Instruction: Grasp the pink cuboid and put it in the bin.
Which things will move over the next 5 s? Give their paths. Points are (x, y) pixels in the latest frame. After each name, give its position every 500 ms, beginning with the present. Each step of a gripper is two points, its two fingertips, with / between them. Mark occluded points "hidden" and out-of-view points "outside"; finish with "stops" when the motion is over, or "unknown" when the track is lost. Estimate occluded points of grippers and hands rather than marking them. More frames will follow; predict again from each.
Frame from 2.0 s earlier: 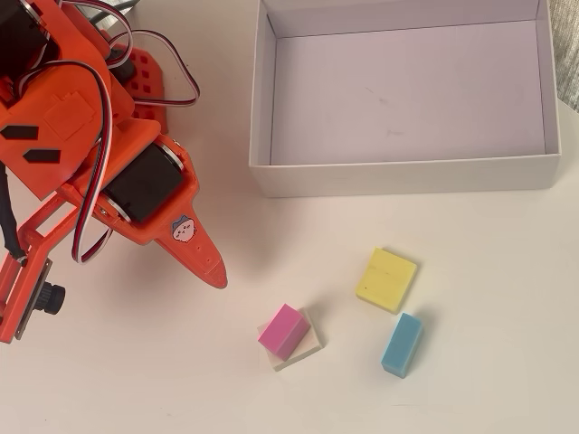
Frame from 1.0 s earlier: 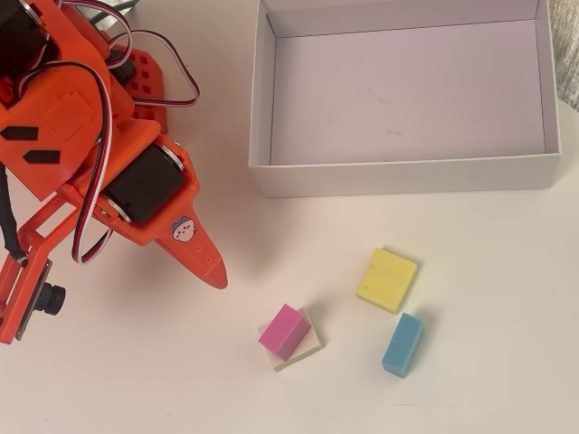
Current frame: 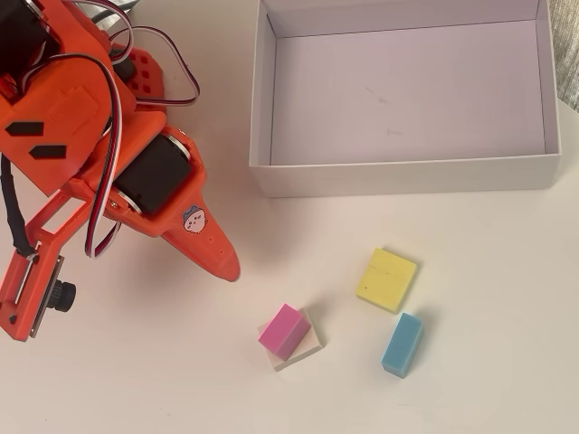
pink cuboid: (284, 332) (284, 332) (284, 332) (284, 332) (284, 332) (284, 332) (355, 197) (405, 58) (422, 132) (428, 132) (428, 132)
orange gripper: (235, 279)/(230, 277) (394, 262)/(314, 243) (326, 328)/(267, 303) (315, 349)/(258, 321) (319, 353)/(269, 325) (297, 342)/(273, 325) (367, 198)/(336, 195) (413, 35)/(378, 48) (443, 54)/(394, 88) (537, 82)/(448, 179) (411, 156)/(352, 217)

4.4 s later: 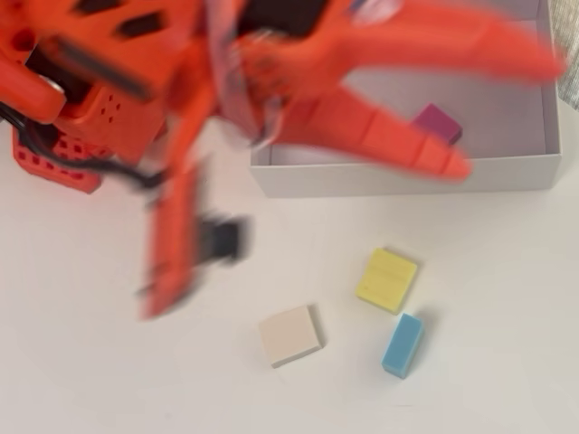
orange gripper: (562, 67)/(467, 172) (436, 141)/(372, 210) (310, 215)/(276, 248) (185, 289)/(181, 286) stops

